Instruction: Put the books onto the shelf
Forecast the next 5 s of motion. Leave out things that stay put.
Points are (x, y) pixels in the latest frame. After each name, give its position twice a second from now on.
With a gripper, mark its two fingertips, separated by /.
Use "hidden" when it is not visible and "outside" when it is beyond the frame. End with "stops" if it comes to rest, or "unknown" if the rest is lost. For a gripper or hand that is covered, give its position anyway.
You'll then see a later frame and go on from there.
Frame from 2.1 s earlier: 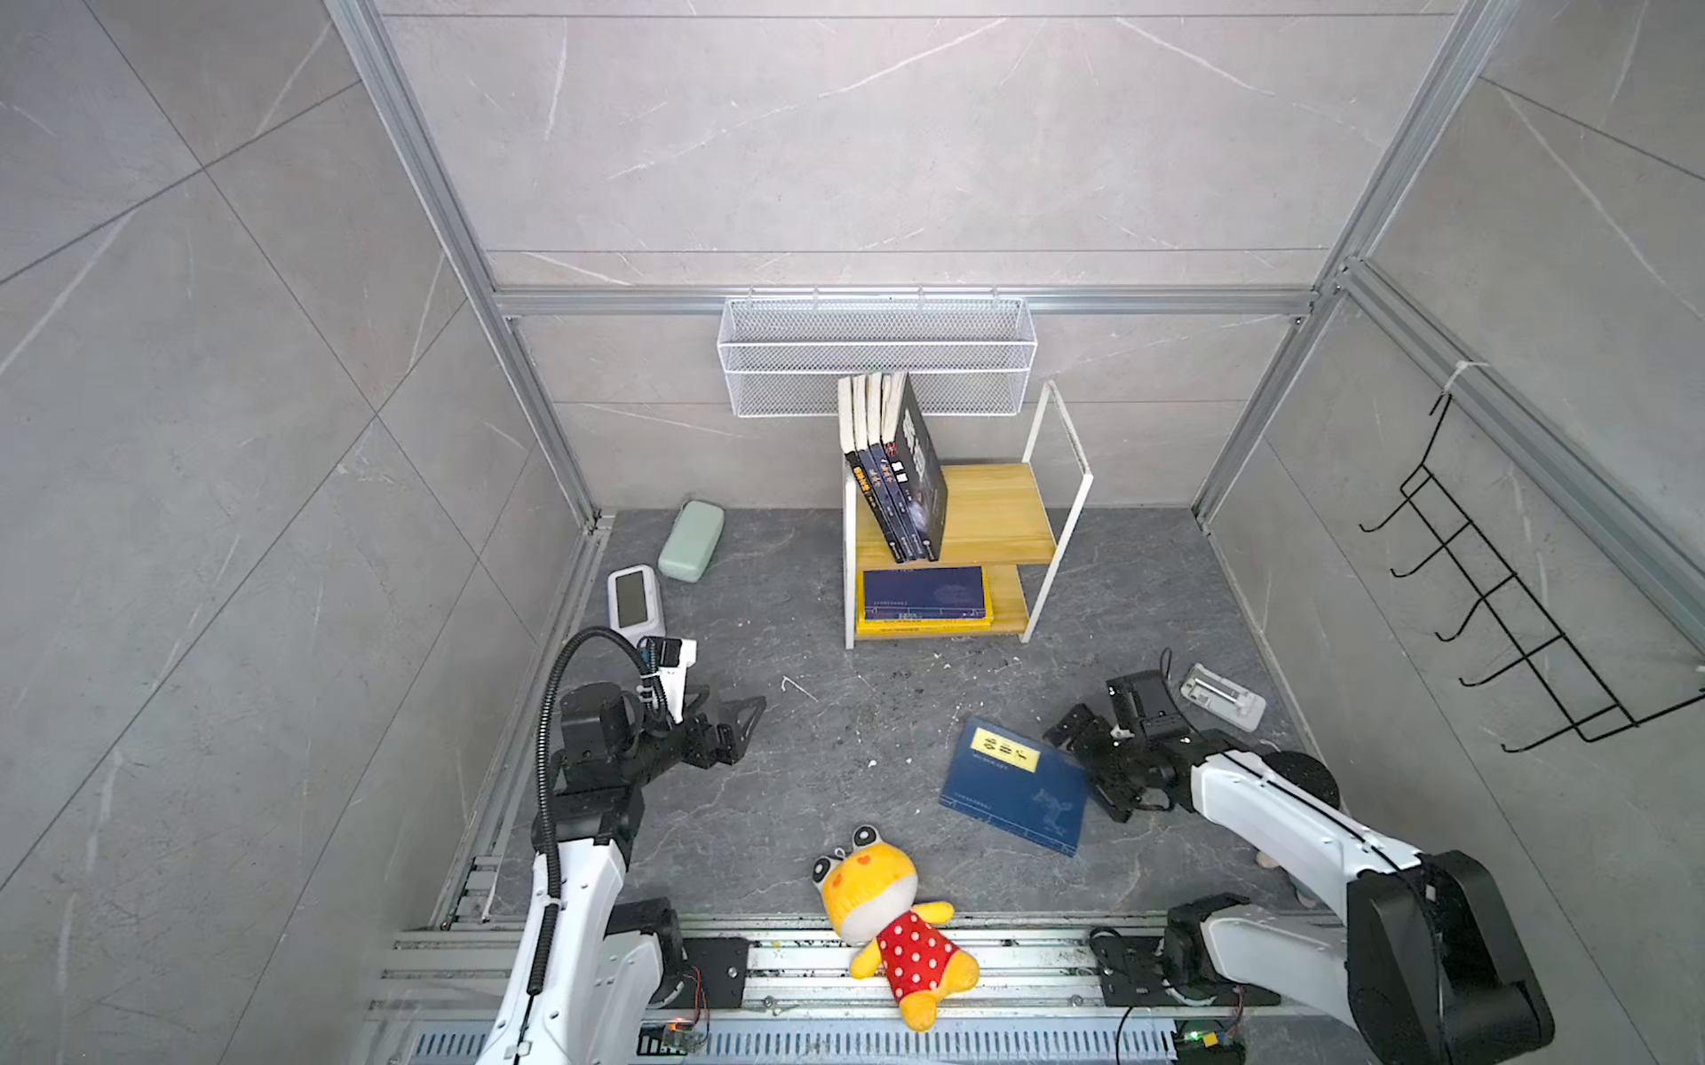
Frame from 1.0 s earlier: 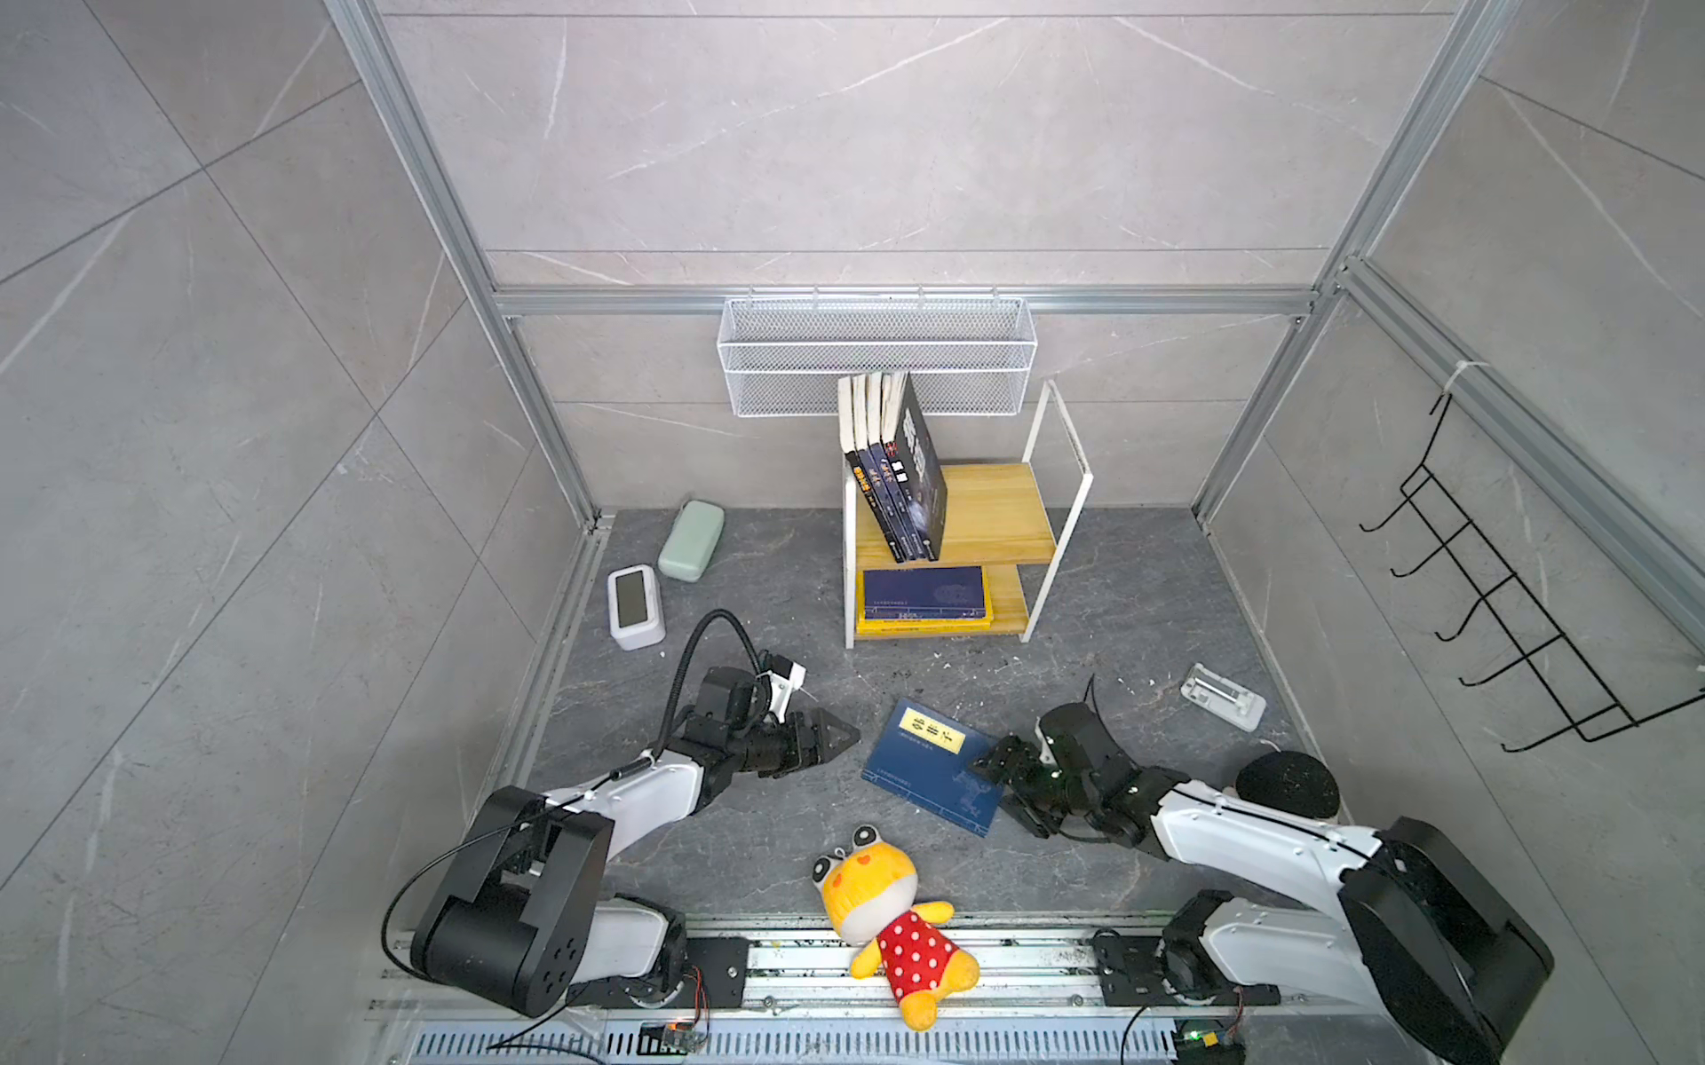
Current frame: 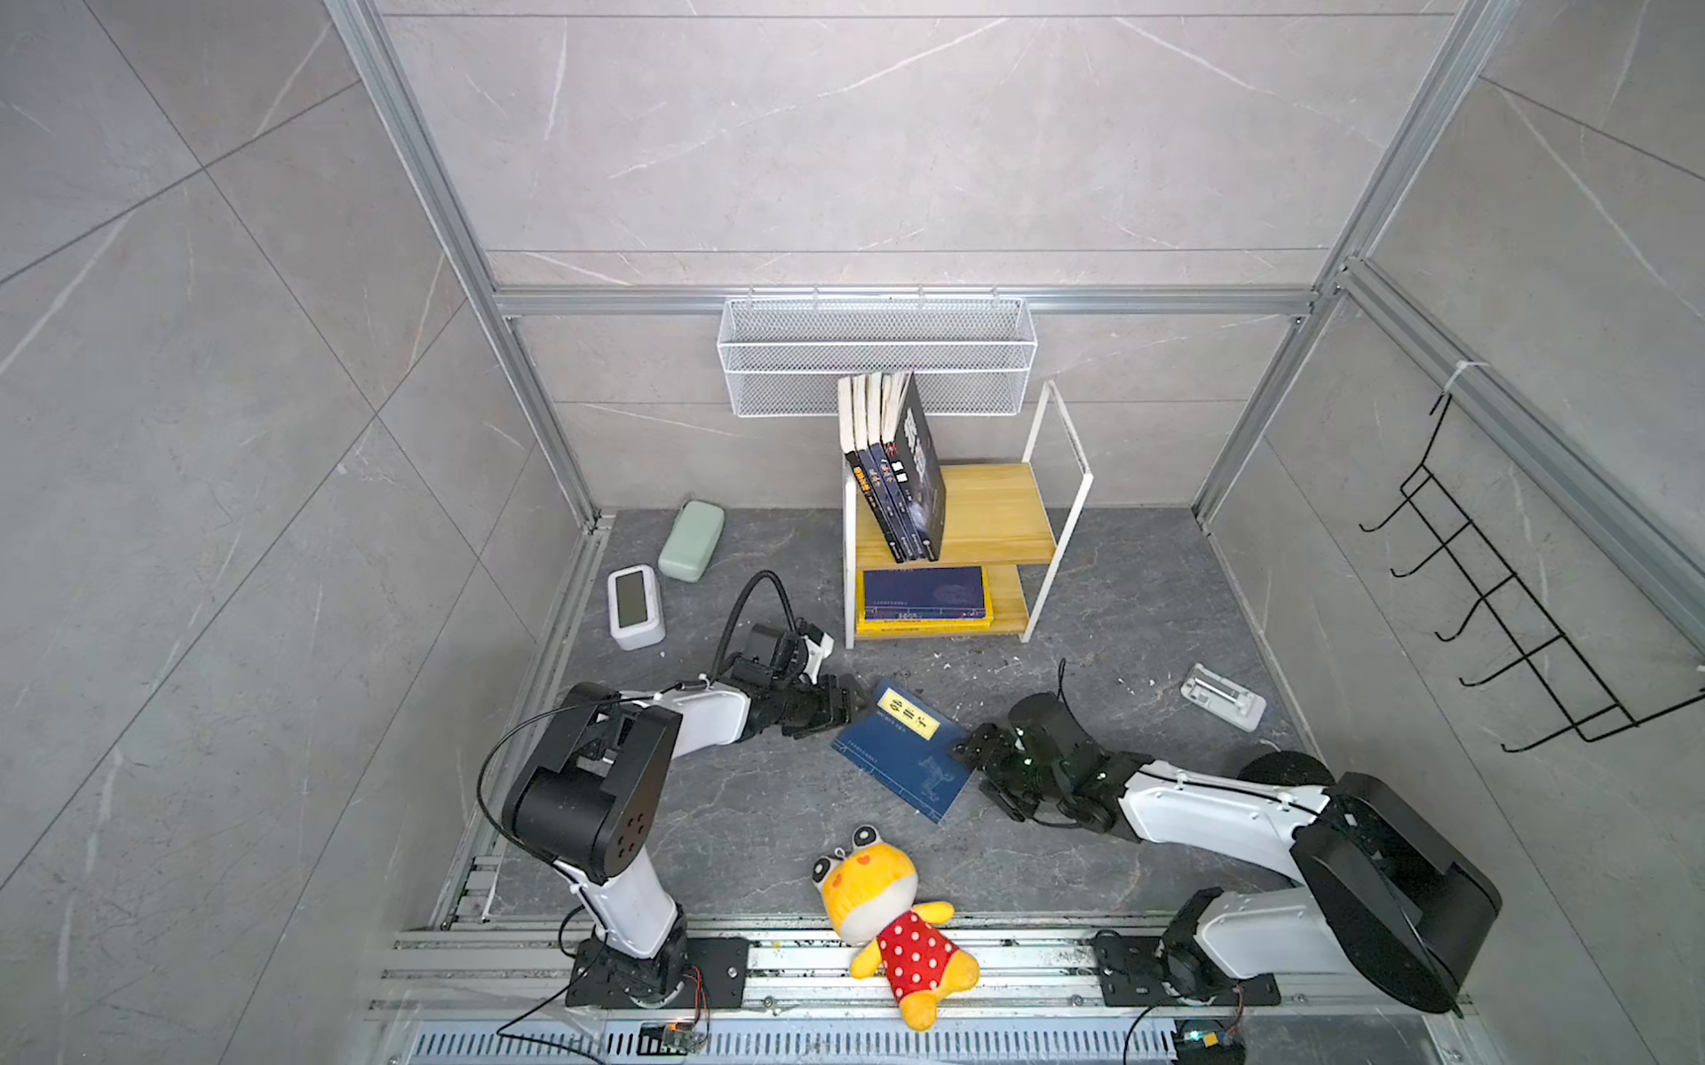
blue book with yellow label: (906, 748) (902, 748) (908, 746) (919, 744) (919, 756) (919, 756) (923, 755) (926, 754) (930, 753) (940, 759) (951, 764)
robot's left gripper: (840, 716)/(876, 705) (842, 730)/(866, 724) (850, 725)/(855, 722) (865, 716)/(868, 715) (859, 729)/(881, 722) (855, 724)/(889, 717) (862, 721)/(869, 719) (869, 712)/(873, 711) stops
robot's right gripper: (951, 755)/(983, 788) (937, 737)/(969, 768) (939, 732)/(973, 761) (945, 732)/(984, 762) (980, 759)/(1031, 786) (952, 762)/(989, 780) (940, 756)/(974, 772) (940, 757)/(975, 771) (948, 763)/(996, 778) (967, 792)/(1034, 773) (923, 807)/(963, 764)

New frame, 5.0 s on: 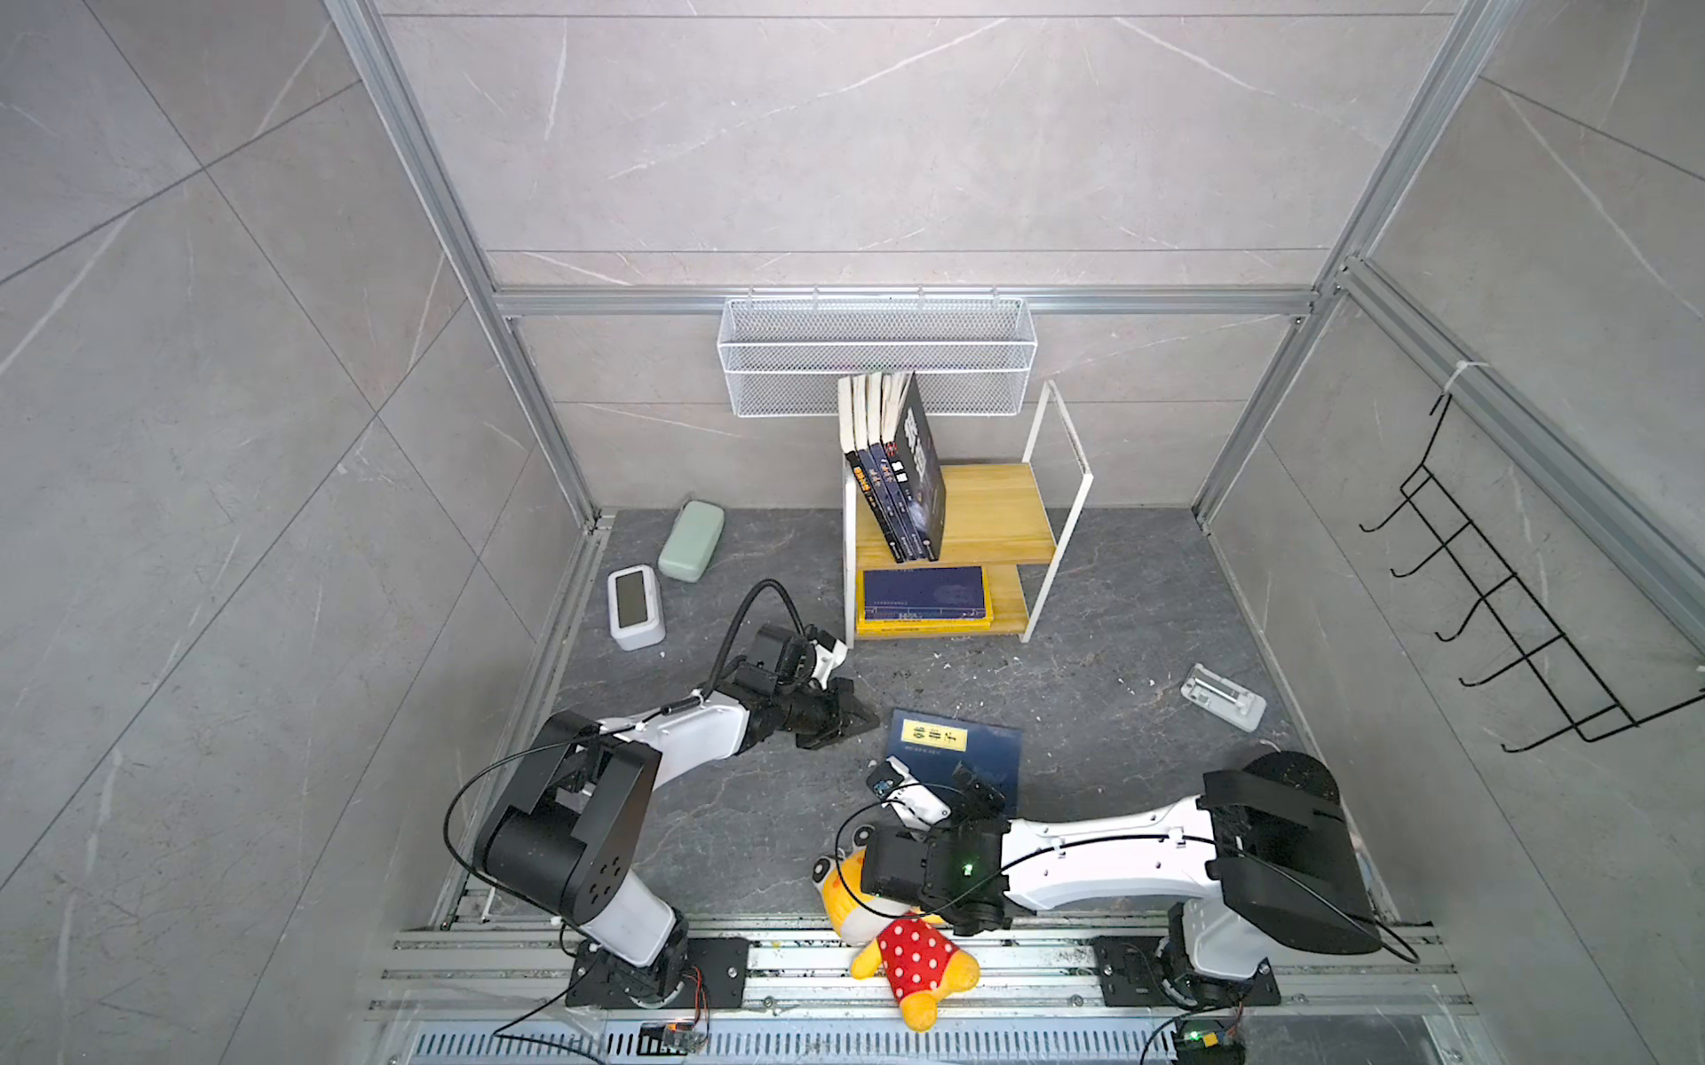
blue book with yellow label: (951, 764) (951, 766) (949, 766) (939, 760) (929, 755) (922, 751) (919, 747) (919, 743) (906, 702) (948, 620) (1012, 501)
robot's left gripper: (877, 722)/(879, 721) (865, 726)/(883, 718) (862, 721)/(905, 711) (887, 732)/(919, 725) (908, 732)/(913, 731) (903, 728)/(909, 727) (903, 728)/(908, 726) (894, 727)/(909, 721) (814, 662)/(848, 649) (720, 640)/(766, 633) (669, 640)/(728, 633)
robot's right gripper: (923, 807)/(963, 764) (943, 793)/(985, 756) (986, 777)/(1035, 778) (964, 776)/(1002, 786) (951, 766)/(988, 775) (936, 792)/(989, 764) (913, 811)/(950, 768) (921, 775)/(924, 772) (937, 754)/(941, 751) (971, 687)/(977, 684) (1013, 550)/(1020, 549)

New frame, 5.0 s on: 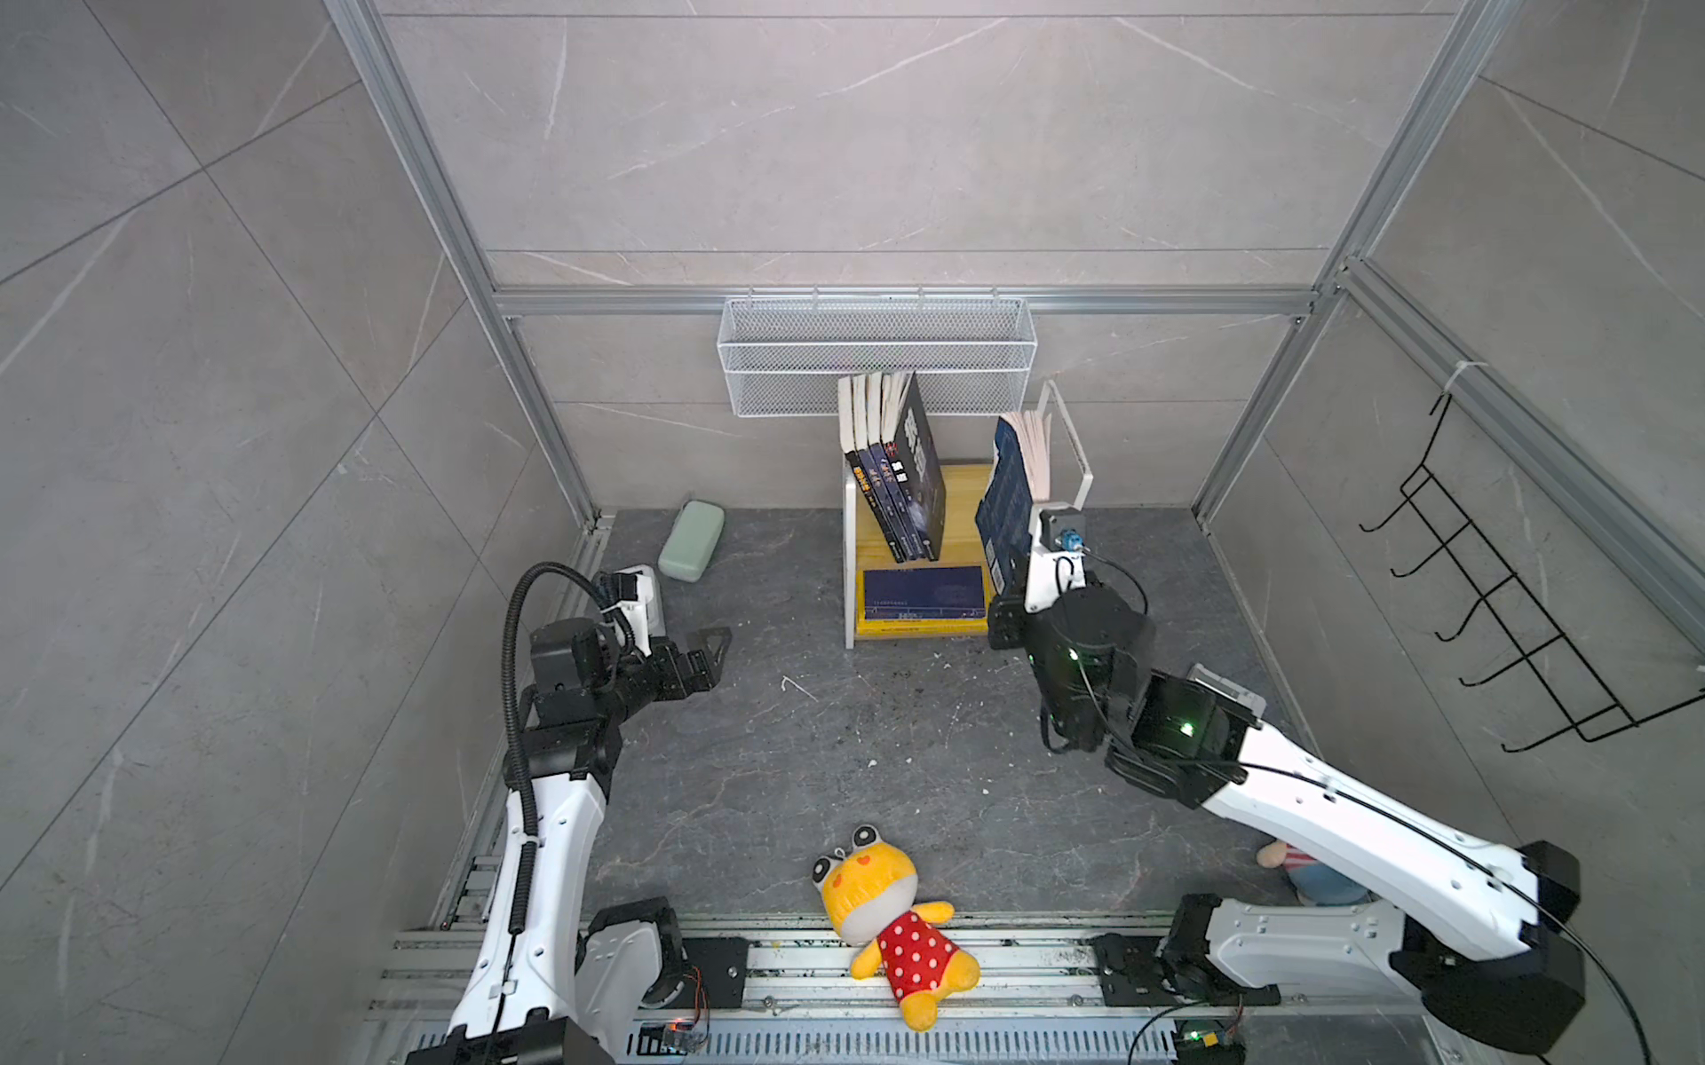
blue book with yellow label: (1012, 501) (981, 490) (949, 480) (930, 475) stops
robot's left gripper: (669, 640)/(728, 633) (660, 641)/(721, 636) (658, 642)/(720, 637) (657, 643)/(719, 637) (654, 644)/(716, 638) (647, 645)/(710, 638) (646, 645)/(708, 638) (659, 644)/(720, 641) (695, 674)/(751, 682) (688, 667)/(748, 680) (661, 675)/(724, 675)
robot's right gripper: (1013, 550)/(1020, 549) (974, 493)/(980, 492) (944, 501)/(949, 501) (935, 503)/(950, 501) (927, 523)/(961, 517) (956, 576)/(1001, 564) (1003, 634)/(1077, 616) (1066, 677)/(1140, 671) (1077, 664)/(1147, 667) stops

